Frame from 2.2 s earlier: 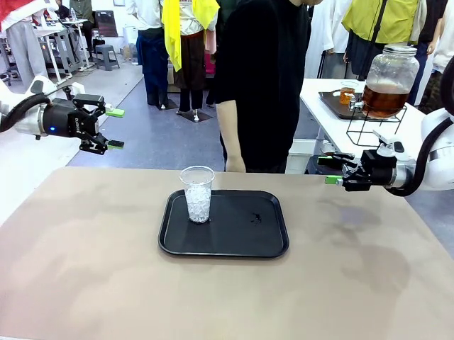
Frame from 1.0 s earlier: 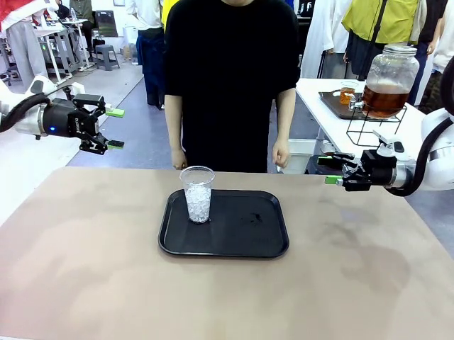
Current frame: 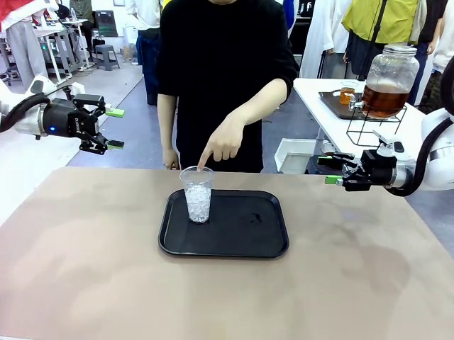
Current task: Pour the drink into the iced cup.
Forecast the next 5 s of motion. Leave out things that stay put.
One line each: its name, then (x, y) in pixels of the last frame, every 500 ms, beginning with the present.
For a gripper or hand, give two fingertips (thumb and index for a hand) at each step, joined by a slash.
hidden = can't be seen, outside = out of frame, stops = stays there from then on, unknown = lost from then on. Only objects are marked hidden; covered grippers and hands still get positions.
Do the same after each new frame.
robot's left gripper: (124, 116)/(124, 144) (124, 116)/(124, 144) (124, 116)/(124, 143) (119, 123)/(122, 134) (116, 132)/(125, 137) (118, 133)/(126, 134) (125, 155)/(131, 140) (141, 167)/(146, 149) (141, 169)/(147, 151) (143, 171)/(149, 153) (156, 183)/(161, 164)

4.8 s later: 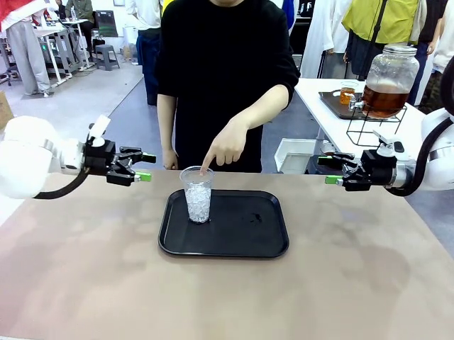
hand on the right: (216, 157)/(201, 174) (218, 156)/(202, 173) (220, 155)/(203, 171) (248, 145)/(233, 147) (260, 159)/(259, 162) (264, 167)/(269, 171) stops
robot's left gripper: (150, 178)/(156, 160) (164, 188)/(168, 168) (173, 198)/(177, 178) (178, 200)/(183, 181) (183, 200)/(188, 182) (188, 199)/(193, 181) (193, 200)/(199, 183) (191, 201)/(198, 184) (196, 203)/(203, 186) (200, 203)/(206, 185) (205, 202)/(210, 187)

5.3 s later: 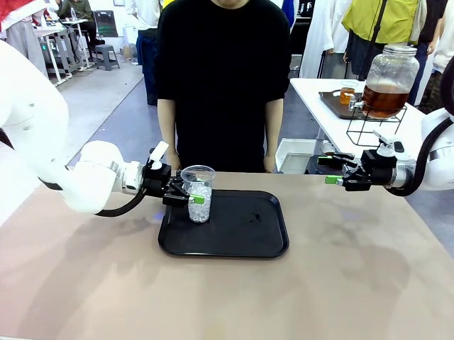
clear plastic cup with ice: (199, 193) (198, 173) (200, 154) (201, 139) stops
hand on the right: (265, 169)/(270, 174) (265, 169)/(270, 174) (265, 169)/(270, 174) (265, 169)/(270, 173) (263, 168)/(268, 172) (227, 114)/(217, 110) (190, 108)/(206, 112) (184, 113)/(204, 119) stops
robot's left gripper: (205, 202)/(210, 186) (206, 181)/(208, 167) (209, 157)/(209, 142) (210, 137)/(209, 124) stops

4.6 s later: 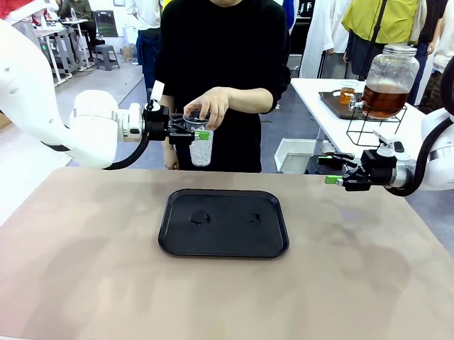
clear plastic cup with ice: (201, 137) (200, 137) (201, 139) (206, 140) (207, 138) (223, 135) (263, 125) (300, 114) (319, 113) (335, 117) (340, 118)
hand on the left: (177, 169)/(172, 170) (178, 169)/(173, 170) (177, 169)/(172, 170) (178, 168)/(173, 170) (180, 168)/(174, 169) (188, 168)/(182, 171) (240, 148)/(238, 154) (310, 113)/(312, 121) (325, 107)/(330, 115) (343, 100)/(348, 102) (352, 93)/(356, 90)
hand on the right: (184, 113)/(201, 118) (184, 113)/(201, 118) (185, 116)/(203, 122) (192, 117)/(210, 127) (194, 116)/(211, 126) (211, 113)/(229, 123) (252, 105)/(275, 112) (289, 100)/(311, 102) (308, 103)/(322, 101) (326, 118)/(338, 108) (333, 121)/(344, 110)
robot's left gripper: (210, 137)/(208, 124) (209, 137)/(208, 124) (202, 141)/(201, 127) (175, 163)/(175, 148) (151, 187)/(154, 167) stops

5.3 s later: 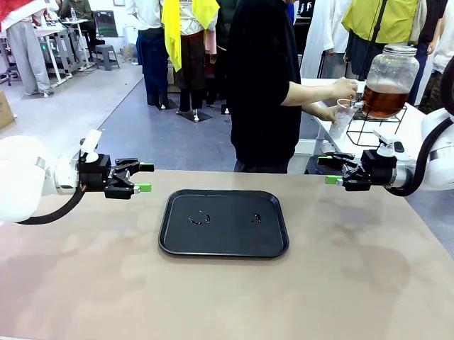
hand on the left: (353, 95)/(357, 90) (356, 93)/(360, 89) (359, 94)/(363, 89) (361, 95)/(366, 90) (362, 95)/(367, 91) (362, 96)/(367, 91) (362, 96)/(367, 91) (362, 96)/(367, 91) (361, 95)/(365, 91) (355, 96)/(359, 91) (352, 96)/(357, 91)

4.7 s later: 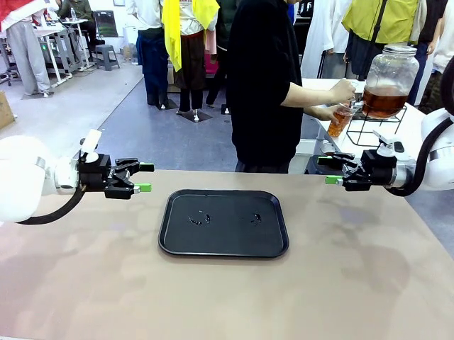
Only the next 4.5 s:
clear plastic cup with ice: (340, 119) (336, 119) (331, 118) (324, 111) (343, 90) (351, 90) (356, 95) stops
hand on the left: (351, 96)/(355, 91) (353, 95)/(358, 91) (356, 94)/(361, 90) (349, 102)/(353, 100) (325, 117)/(326, 124) (317, 122)/(317, 130) (313, 125)/(313, 132) (315, 123)/(315, 129) (310, 122)/(313, 126) (306, 122)/(308, 126)
hand on the right: (337, 122)/(348, 109) (332, 121)/(343, 109) (327, 121)/(338, 108) (321, 114)/(332, 105) (343, 95)/(349, 85) (348, 94)/(354, 84) (350, 98)/(356, 89) (328, 105)/(333, 99) (299, 117)/(305, 116) (302, 116)/(307, 118)

